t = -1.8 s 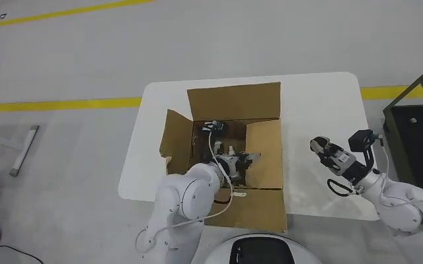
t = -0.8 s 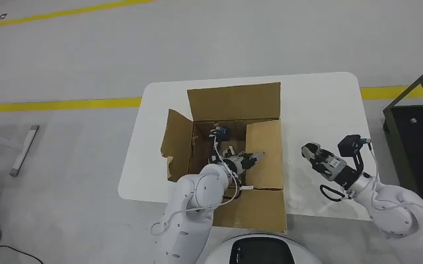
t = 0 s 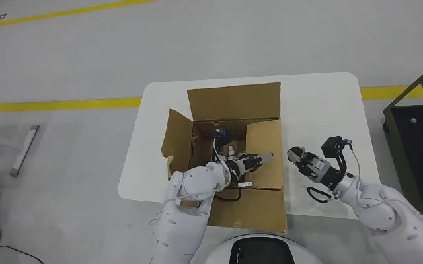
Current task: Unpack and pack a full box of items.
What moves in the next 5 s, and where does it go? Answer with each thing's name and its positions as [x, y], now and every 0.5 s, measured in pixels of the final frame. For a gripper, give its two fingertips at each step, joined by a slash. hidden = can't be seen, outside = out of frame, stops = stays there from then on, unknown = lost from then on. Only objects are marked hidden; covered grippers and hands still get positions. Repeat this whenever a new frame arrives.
cardboard box: [231, 155] [233, 155] [234, 155] [239, 154] [240, 154] [254, 150] [258, 150] stops
white spray bottle: [233, 164] [235, 164] [235, 164] [235, 164] [235, 164] [243, 158] [247, 158] stops
round metal flange: [245, 158] hidden [245, 158] [245, 158] [245, 158] hidden [258, 152] stops
robot's left gripper: [243, 164]/[273, 155] [256, 155]/[288, 148] [288, 160]/[329, 161] [292, 171]/[336, 178] [291, 171]/[335, 179] [247, 149]/[287, 150] [221, 145]/[262, 154] [220, 146]/[260, 155] [213, 151]/[249, 155] [217, 153]/[240, 155] [215, 156]/[241, 158]
robot's right gripper: [286, 152]/[286, 152] [300, 138]/[309, 132] [338, 123]/[339, 124] [328, 128]/[328, 127] [306, 138]/[308, 138] [320, 134]/[320, 134] stops

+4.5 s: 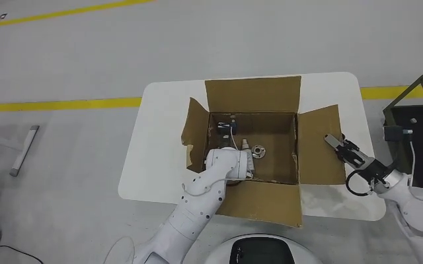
cardboard box: [258, 150] [258, 149] [258, 149] [265, 144] stops
clear bottle with blue label: hidden hidden hidden [233, 137] [215, 118] [171, 111] [168, 143] hidden hidden hidden hidden
robot's left gripper: [217, 153]/[240, 155] [215, 156]/[241, 158] [220, 156]/[237, 157] [224, 142]/[243, 142] [205, 116]/[226, 114] [156, 105]/[177, 99] [147, 144]/[166, 142] [166, 165]/[183, 164] [172, 172]/[192, 172] [157, 167]/[193, 164] [146, 158]/[184, 149]
robot's right gripper: [324, 135]/[324, 135] [323, 135]/[323, 135] [323, 135]/[323, 135] [333, 129]/[333, 129] [341, 124]/[349, 122] [349, 120]/[361, 110] [336, 123]/[349, 112] [334, 125]/[347, 114] [328, 124]/[338, 110] [329, 121]/[336, 100] [268, 131]/[284, 119]

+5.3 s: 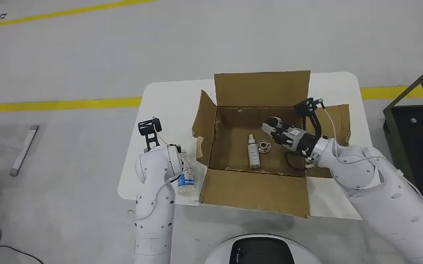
robot's right gripper: [259, 126]/[264, 124] [262, 125]/[262, 125] [262, 125]/[262, 125] [250, 134]/[269, 123] [243, 138]/[276, 122] [240, 145]/[274, 127] [236, 146]/[271, 132] [233, 151]/[267, 134] [234, 157]/[264, 142] [235, 160]/[264, 145] [236, 160]/[262, 148]

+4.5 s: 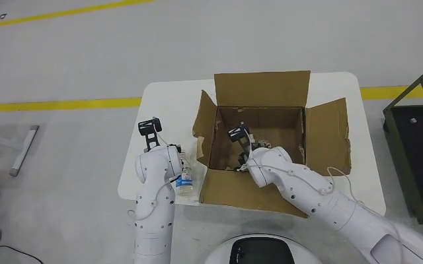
white spray bottle: [253, 152] [253, 152] [253, 150] [252, 142] [252, 133] [252, 126] [270, 111] [347, 123] [394, 160] [359, 185] [348, 185]
robot's right gripper: [235, 160]/[264, 145] [236, 160]/[262, 148] [236, 160]/[262, 149] [236, 161]/[259, 150] [235, 147]/[241, 145] [246, 128]/[252, 126] [249, 121]/[255, 120] [354, 99]/[363, 99] [386, 174]/[395, 175] [349, 183]/[358, 183] [337, 181]/[349, 180]

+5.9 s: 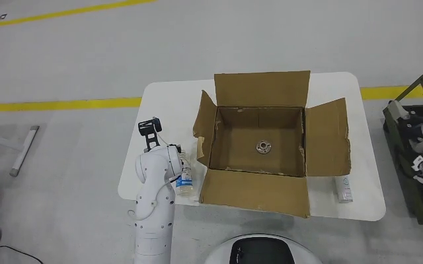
round metal flange: [264, 147] [264, 147] [264, 147] [264, 147] [264, 147] hidden hidden hidden hidden [256, 125] [267, 112]
robot's right gripper: [385, 103]/outside [300, 94]/[300, 94] [267, 122]/[267, 121] [268, 127]/[268, 126] [260, 137]/[260, 137] [254, 145]/[267, 135] [257, 148]/[271, 138] [257, 150]/[270, 141] [259, 140]/[261, 139] [254, 117]/[256, 117] [257, 121]/[260, 121]

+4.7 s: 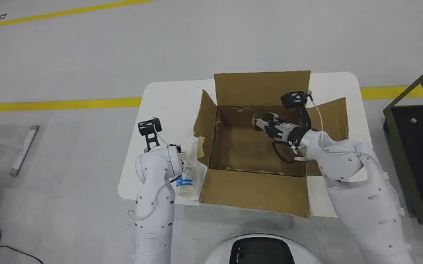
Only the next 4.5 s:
round metal flange: [258, 121] [273, 106] [323, 105] [377, 139] [365, 175] [359, 180] stops
robot's left gripper: [144, 156]/[182, 147] [144, 156]/[182, 147] [144, 156]/[182, 147] [144, 156]/[182, 147] [144, 156]/[182, 147] [144, 156]/[182, 147] [144, 156]/[182, 147] [144, 156]/[182, 147] [145, 157]/[182, 147] [144, 164]/[181, 156]
robot's right gripper: [258, 121]/[260, 120] [258, 118]/[260, 117] [329, 89]/[330, 89] [387, 145]/[390, 145] [367, 176]/[371, 176] [360, 178]/[364, 179] [351, 174]/[369, 175] [385, 118]/[385, 118] [384, 114]/[385, 114] [384, 114]/[385, 114]

